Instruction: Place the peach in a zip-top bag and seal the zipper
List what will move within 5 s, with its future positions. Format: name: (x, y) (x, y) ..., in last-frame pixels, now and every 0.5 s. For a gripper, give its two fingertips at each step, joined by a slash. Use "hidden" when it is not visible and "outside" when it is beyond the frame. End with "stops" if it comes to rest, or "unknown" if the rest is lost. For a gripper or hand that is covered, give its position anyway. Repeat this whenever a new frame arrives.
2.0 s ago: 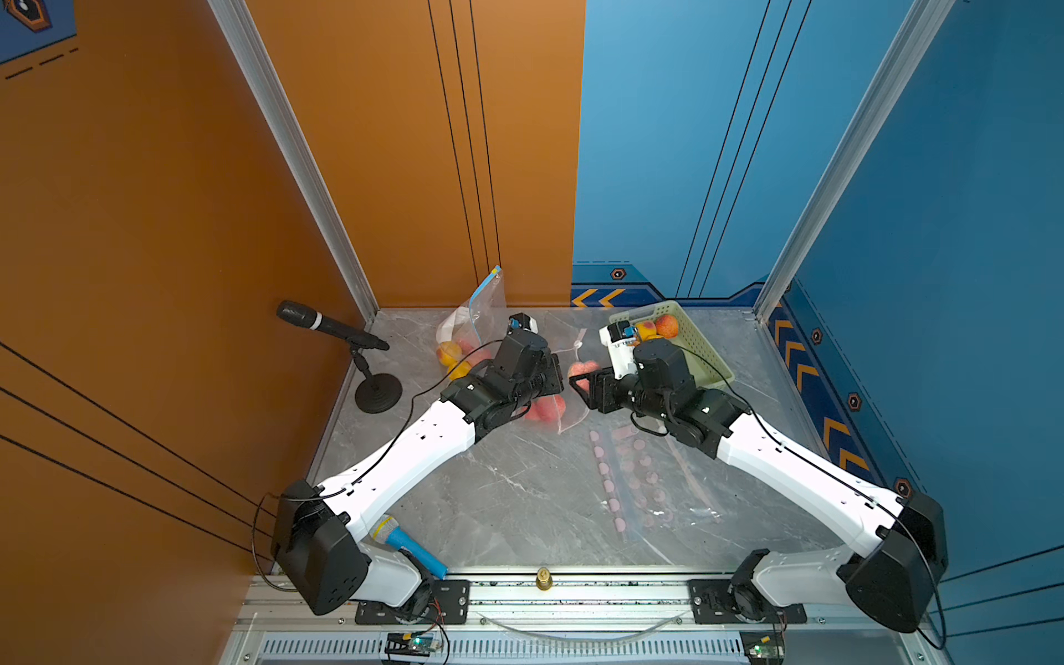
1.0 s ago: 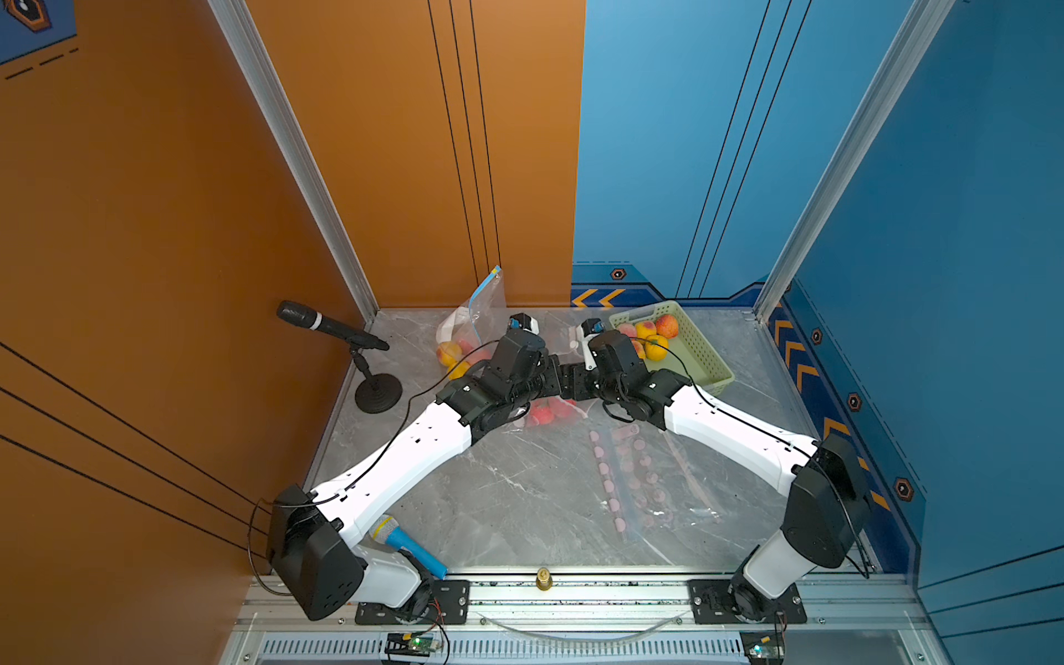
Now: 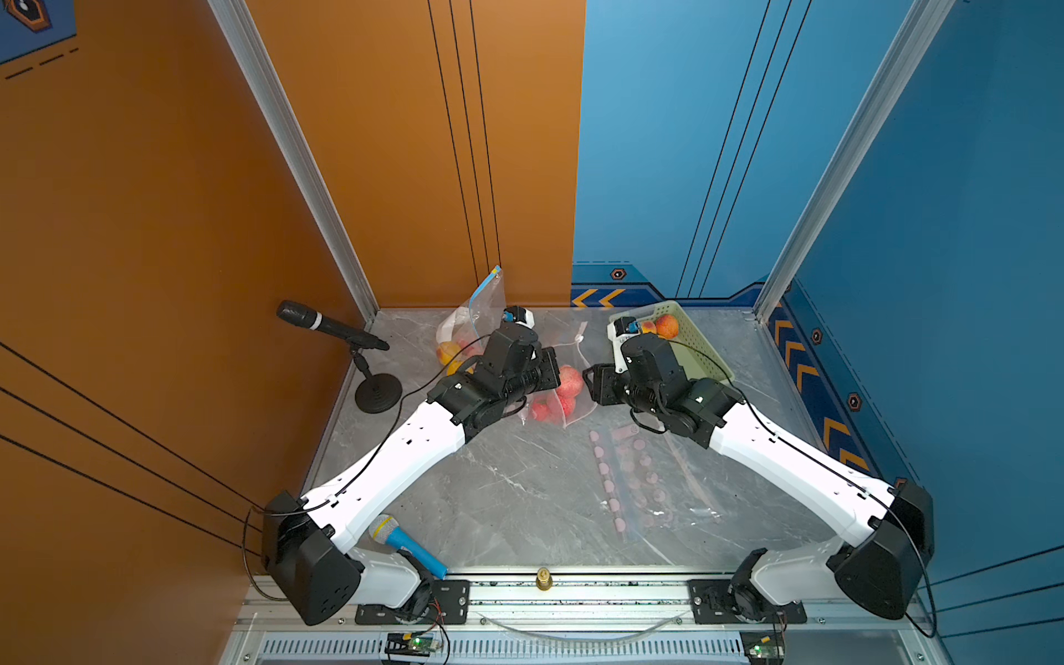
pink peach: (569, 381) (569, 381) (537, 397) (540, 410) (547, 417) stops
yellow peach: hidden (657, 346) hidden hidden hidden hidden (655, 351) (658, 352) (661, 350) (647, 338) (629, 325)
robot's left gripper: (554, 360)/(554, 360) (553, 360)/(553, 359) (533, 349)/(534, 349) (516, 356)/(516, 356) (544, 358)/(545, 358) (554, 349)/(554, 349) (561, 350)/(562, 350) stops
robot's right gripper: (584, 375)/(605, 373) (592, 386)/(592, 386) (569, 364)/(569, 364) (581, 364)/(587, 365) (637, 331)/(660, 338) (658, 344)/(689, 352) (647, 331)/(677, 340) (649, 343)/(672, 350) (654, 343)/(671, 348) (667, 314)/(686, 320) (625, 311)/(645, 312)

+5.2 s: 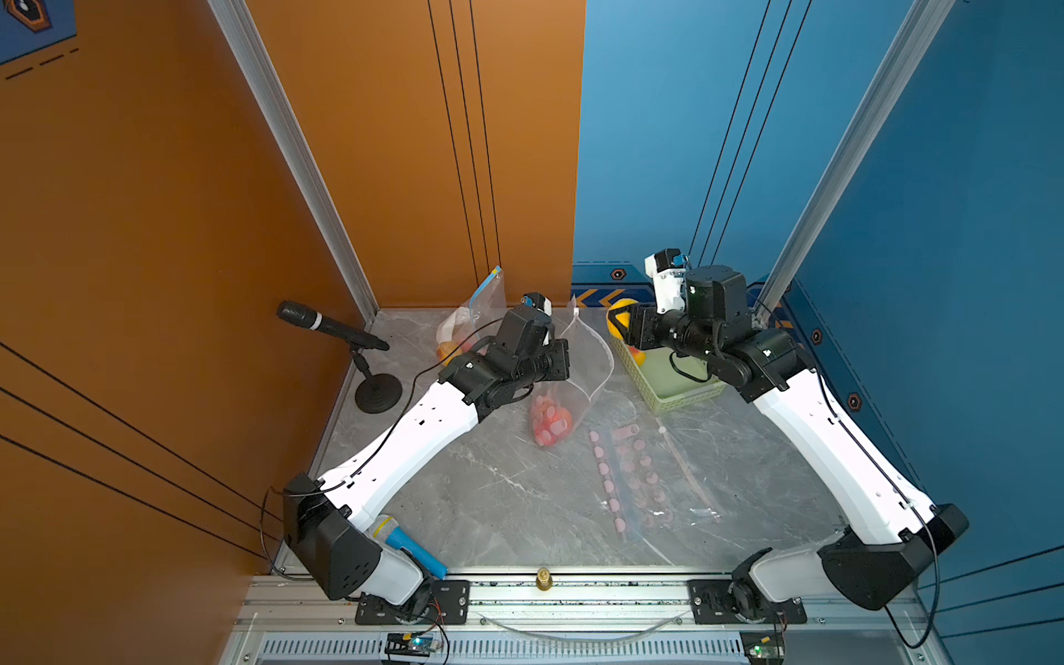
pink peach: (555, 419) (556, 419) (556, 421) (555, 422) (554, 422) (554, 422) (563, 419) (577, 417) (585, 424) (597, 430) (600, 432)
yellow peach: (622, 319) (579, 346) (555, 383) (545, 399) (545, 399) (544, 399) (549, 396) (557, 398) (556, 410) (566, 421) (569, 426)
clear zip-top bag with pink zipper: (567, 376) (565, 376) (563, 377) (562, 377) (561, 377) (558, 377) (557, 376) (559, 382) (565, 394) (576, 406) (580, 411)
robot's left gripper: (564, 353)/(564, 353) (562, 353)/(563, 353) (560, 353)/(561, 353) (559, 353)/(560, 353) (558, 354)/(559, 354) (558, 354)/(559, 354) (544, 349)/(552, 347) (468, 339)/(496, 336) (451, 346)/(486, 357) (491, 351)/(519, 380) (510, 384)/(519, 400)
robot's right gripper: (611, 315)/(632, 313) (571, 345)/(591, 339) (565, 343)/(595, 334) (571, 343)/(599, 334) (598, 364)/(624, 362) (583, 371)/(595, 370) (576, 359)/(577, 359) (571, 347)/(571, 347) (584, 354)/(584, 353) (585, 381)/(585, 380) (583, 386)/(584, 386)

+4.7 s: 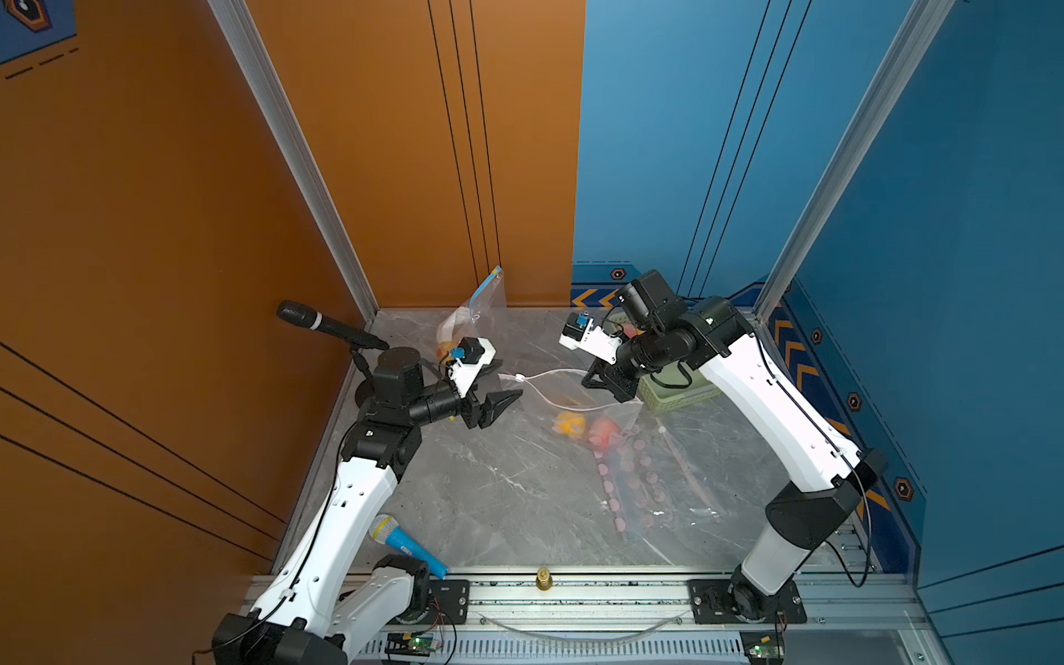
robot's left gripper: (502, 365)/(521, 392) (515, 390)/(518, 395) stops
robot's right gripper: (585, 385)/(585, 384) (586, 383)/(586, 382) (585, 393)/(590, 377) (556, 374)/(567, 344) (517, 380)/(524, 358) (521, 385)/(525, 367) (520, 386)/(523, 375) (522, 383)/(523, 375) stops

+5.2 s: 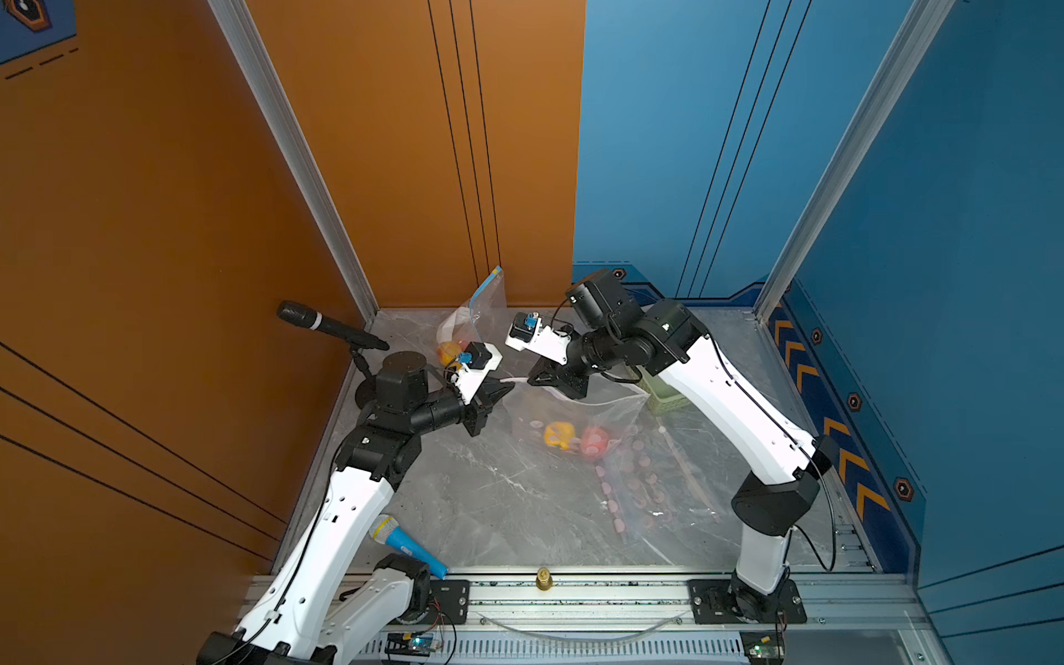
pink peach: (593, 439) (592, 437) (590, 442) (583, 442) (574, 437) (567, 432) (564, 429) (559, 419) (523, 394) (509, 394) (507, 400)
yellow peach: (559, 436) (559, 434) (557, 439) (550, 437) (540, 432) (535, 429) (532, 427) (527, 421) (494, 402) (477, 403) (476, 408)
clear zip-top bag with pink zipper: (575, 421) (572, 419) (569, 419) (562, 416) (550, 409) (544, 404) (540, 401) (527, 391) (498, 369) (489, 374) (490, 390)
robot's left gripper: (512, 384)/(512, 385) (506, 382)/(507, 383) (501, 381)/(501, 382) (493, 378)/(494, 378) (481, 371)/(481, 372) (475, 368)/(475, 369) (471, 367)/(472, 368) (461, 362)/(462, 363) (432, 334)/(433, 334) (440, 362)/(440, 362) (439, 396)/(447, 394)
robot's right gripper: (532, 380)/(533, 377) (549, 379)/(550, 375) (562, 380)/(563, 377) (577, 378)/(578, 375) (590, 372)/(591, 369) (592, 365)/(593, 362) (594, 361)/(595, 358) (577, 337)/(579, 335) (543, 303)/(545, 301) (531, 333)/(533, 332) (527, 360)/(532, 357)

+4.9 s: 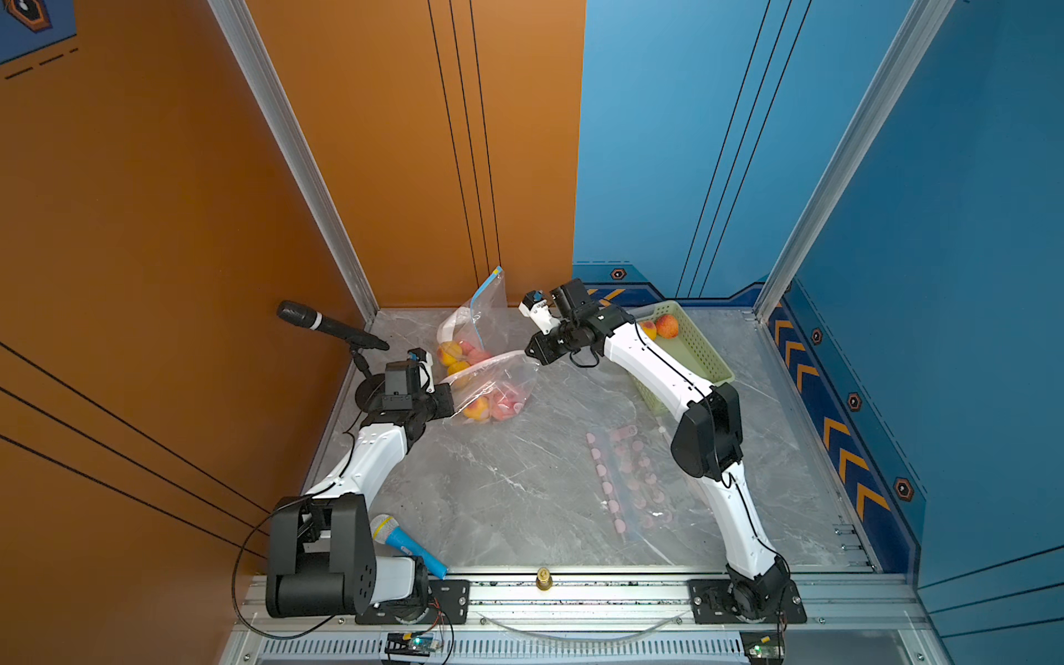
clear zip-top bag with pink zipper: (492, 387) (484, 399) (482, 410) (483, 418) (493, 437) (488, 458) stops
clear pink-dotted zip-top bag: (652, 477) (652, 477) (652, 477) (652, 477) (652, 477) (647, 477) (625, 471) (623, 469) (608, 460) (603, 432) (598, 417)
robot's left gripper: (444, 394)/(445, 394) (415, 377)/(448, 369) (403, 373)/(444, 361) (414, 357)/(457, 348) (546, 391)/(588, 412) (553, 380)/(596, 399) (523, 378)/(568, 388) (529, 397)/(571, 409) (541, 403)/(581, 426) (593, 428)/(617, 474) (587, 430)/(607, 466)
robot's right gripper: (527, 351)/(531, 350) (519, 357)/(537, 347) (550, 349)/(576, 339) (639, 404)/(669, 402) (700, 455)/(732, 470) (687, 469)/(708, 481) (651, 456)/(652, 456) (657, 442)/(680, 451) (646, 465)/(646, 466) (617, 410)/(618, 410) (609, 402)/(610, 402)

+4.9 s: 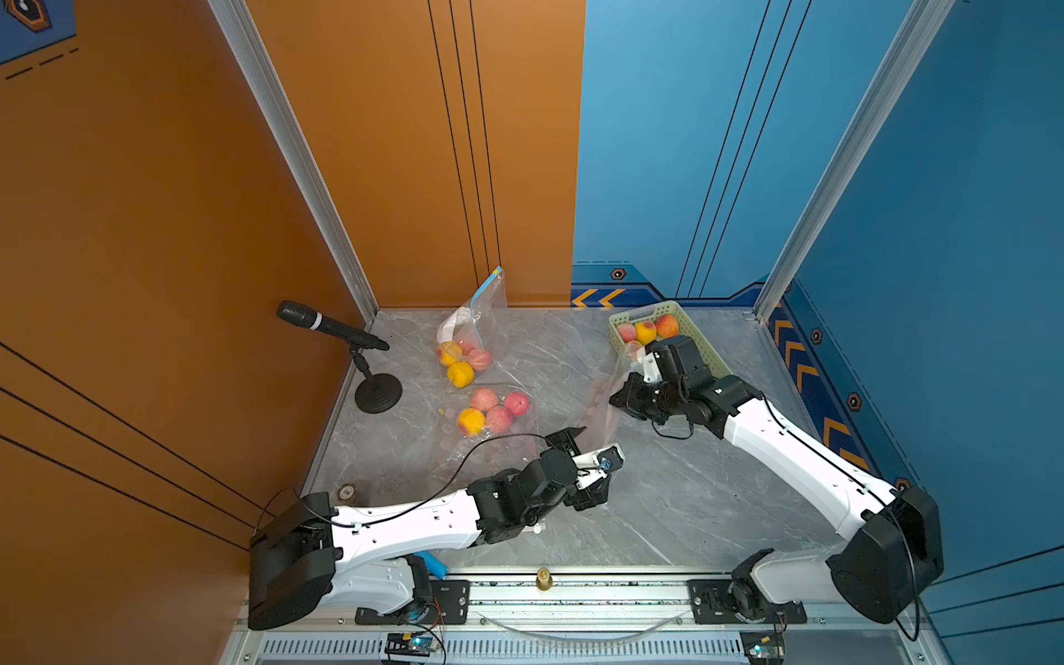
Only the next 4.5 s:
clear pink-dotted zip-top bag: (602, 416) (589, 421) (577, 419) (571, 419) (575, 424) (580, 421) (581, 407) (581, 390) (581, 393) (585, 373)
robot's left gripper: (584, 430)/(607, 473) (590, 434)/(592, 437) (572, 403)/(572, 403) (575, 401)/(576, 401) (579, 395)/(579, 395) (588, 387)/(588, 387) (592, 389)/(592, 390) (578, 393)/(579, 393) stops
robot's right gripper: (611, 401)/(611, 401) (609, 399)/(611, 400) (633, 365)/(651, 375) (608, 378)/(615, 393) (599, 381)/(602, 405) (594, 382)/(590, 410) (592, 351)/(579, 375) (615, 346)/(606, 361) (602, 359)/(599, 368) (603, 348)/(603, 350)

